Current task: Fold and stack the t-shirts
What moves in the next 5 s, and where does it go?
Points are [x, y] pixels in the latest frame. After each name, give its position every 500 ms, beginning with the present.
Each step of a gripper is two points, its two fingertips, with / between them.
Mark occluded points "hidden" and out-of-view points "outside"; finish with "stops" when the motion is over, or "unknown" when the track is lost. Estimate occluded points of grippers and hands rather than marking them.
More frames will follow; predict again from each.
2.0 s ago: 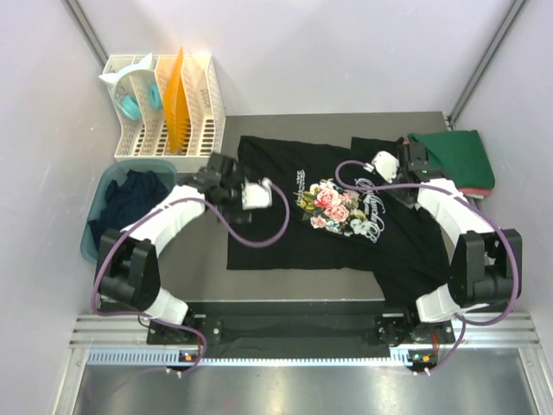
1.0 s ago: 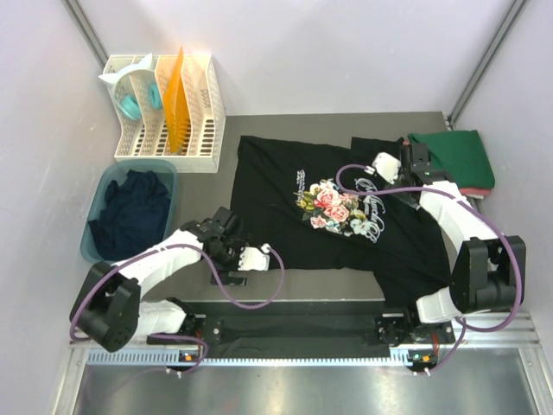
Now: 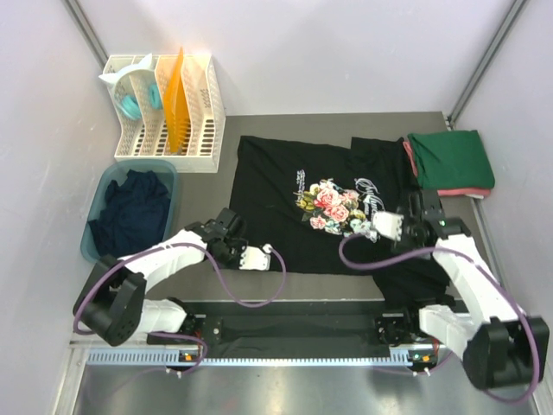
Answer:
black floral t-shirt: [338, 213] [338, 213] [338, 213] [338, 213] [338, 212] [338, 211] [338, 211] [337, 207] [335, 200] [334, 197] [333, 193]
robot's left gripper: [230, 264]/[230, 264] [229, 262]/[229, 262] [224, 254]/[224, 254] [221, 248]/[221, 248] [221, 242]/[221, 242] [223, 239]/[223, 239] [223, 239]/[223, 239] [222, 239]/[222, 239] [220, 237]/[220, 237] [220, 215]/[220, 215] [221, 211]/[221, 211]
robot's right gripper: [420, 247]/[423, 224] [427, 288]/[425, 262] [419, 285]/[417, 261] [415, 270]/[413, 249] [417, 280]/[414, 258] [417, 285]/[414, 261] [416, 282]/[415, 267] [420, 254]/[420, 253] [425, 241]/[424, 240] [422, 230]/[422, 229] [418, 218]/[418, 218]

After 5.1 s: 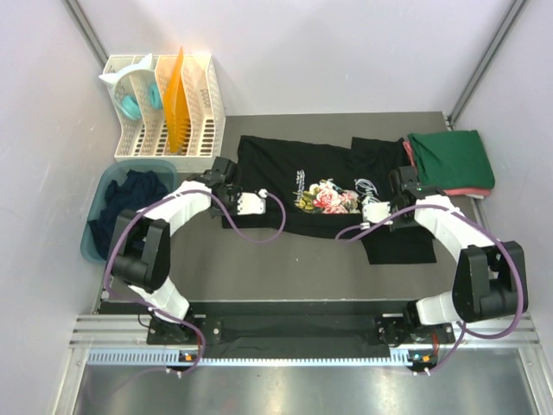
black floral t-shirt: [333, 192] [330, 187] [329, 187] [329, 187] [328, 187] [328, 187] [328, 187] [324, 191] [315, 199] [311, 200] [310, 200]
robot's left gripper: [221, 210]/[221, 210] [223, 202]/[223, 202] [226, 199]/[226, 199] [218, 178]/[219, 192] [218, 194]/[218, 205] [227, 221]/[226, 232] [231, 216]/[230, 217] [223, 228]/[223, 228] [209, 250]/[209, 250] [202, 248]/[202, 248] [202, 216]/[204, 242]
robot's right gripper: [418, 217]/[418, 216] [425, 198]/[425, 197] [424, 196]/[423, 193] [428, 199]/[427, 177] [433, 197]/[433, 174] [431, 199]/[431, 176] [429, 199]/[429, 176] [428, 193]/[429, 171] [426, 197]/[425, 175] [422, 214]/[418, 191] [424, 243]/[414, 222]

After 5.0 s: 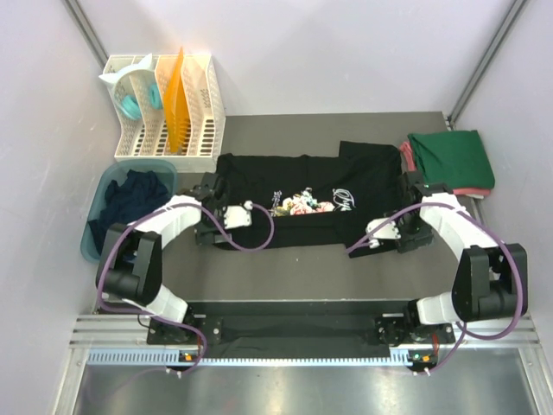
robot's left gripper: [202, 214]/[205, 240] [204, 179]/[214, 205] [202, 174]/[212, 201] [202, 169]/[212, 195] [203, 166]/[214, 193] [206, 167]/[216, 193] [206, 170]/[216, 196] [204, 189]/[213, 215] stops
robot's right gripper: [423, 244]/[414, 225] [416, 247]/[409, 232] [408, 249]/[402, 235] [404, 244]/[404, 243] [404, 224]/[404, 223] [396, 202]/[396, 202] [382, 182]/[382, 182] [381, 164]/[381, 163] [383, 160]/[383, 159] [389, 161]/[390, 142] [379, 175]/[382, 159]

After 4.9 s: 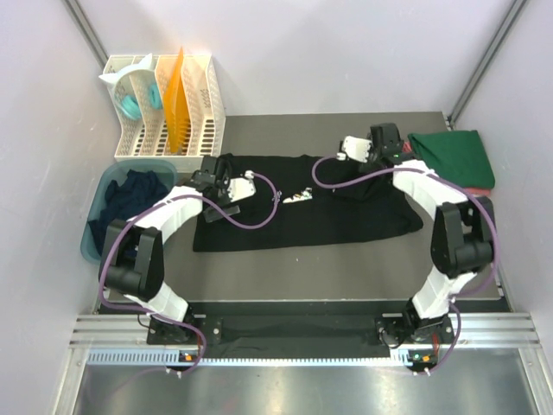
robot's left gripper: [204, 186]/[213, 212] [205, 186]/[214, 212] [203, 188]/[212, 214] [204, 188]/[213, 214] [204, 188]/[213, 214] [206, 188]/[215, 214] [204, 185]/[213, 211] [207, 193]/[211, 221] [214, 198]/[216, 226] [211, 219]/[209, 247] [212, 226]/[207, 254]
robot's right gripper: [388, 164]/[393, 145] [355, 203]/[355, 191] [354, 198]/[355, 189] [355, 194]/[355, 188] [354, 182]/[354, 181] [342, 173]/[341, 156] [374, 170]/[379, 148] [411, 231]/[412, 215] [413, 234]/[416, 214] [414, 222]/[414, 221] [426, 239]/[426, 238]

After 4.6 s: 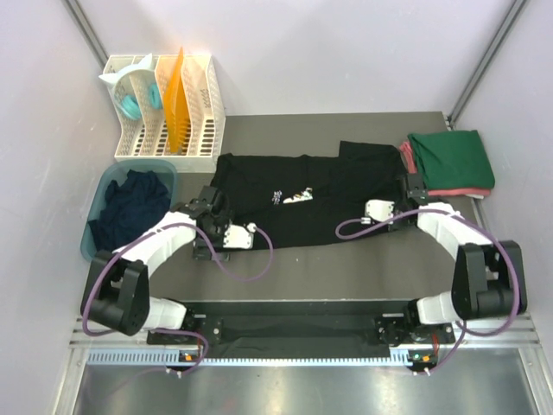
black floral t-shirt: [308, 198] [314, 203] [319, 208] stops
robot's left gripper: [210, 227]/[206, 254] [213, 222]/[209, 249] [213, 208]/[210, 236] [216, 167]/[222, 195] [227, 173]/[231, 199] [225, 215]/[220, 243] [227, 241]/[215, 267] [231, 234]/[220, 259] [229, 240]/[220, 258] [222, 249]/[212, 267] [225, 239]/[216, 261]
robot's right gripper: [417, 221]/[417, 220] [428, 254]/[428, 253] [435, 268]/[432, 257] [423, 226]/[424, 202] [397, 208]/[402, 190] [386, 244]/[384, 224] [383, 264]/[378, 245] [377, 268]/[372, 249] [372, 254]/[371, 251] [371, 261]/[370, 258] [374, 273]/[368, 252]

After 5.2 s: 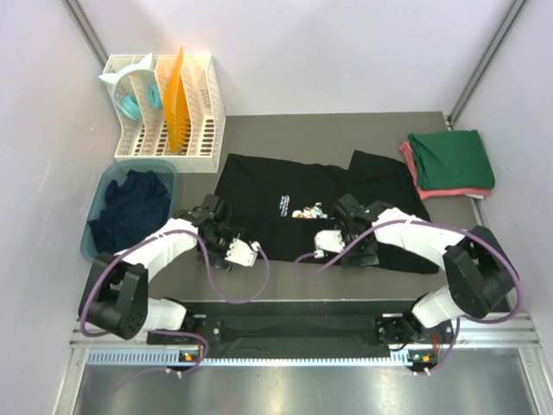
robot's left gripper: [226, 239]/[217, 260] [223, 245]/[219, 256] [220, 251]/[220, 251] [216, 272]/[216, 272] [222, 252]/[212, 273] [221, 175]/[225, 200] [224, 162]/[234, 179] [216, 162]/[222, 181] [222, 159]/[222, 176] [221, 147]/[222, 166] [220, 157]/[218, 175]
robot's right gripper: [368, 260]/[364, 239] [364, 225]/[362, 201] [366, 202]/[365, 178] [363, 199]/[364, 174] [357, 169]/[369, 144] [352, 149]/[371, 133] [347, 159]/[366, 145] [344, 159]/[363, 146] [341, 159]/[359, 146] [338, 160]/[356, 146] [336, 160]/[353, 145]

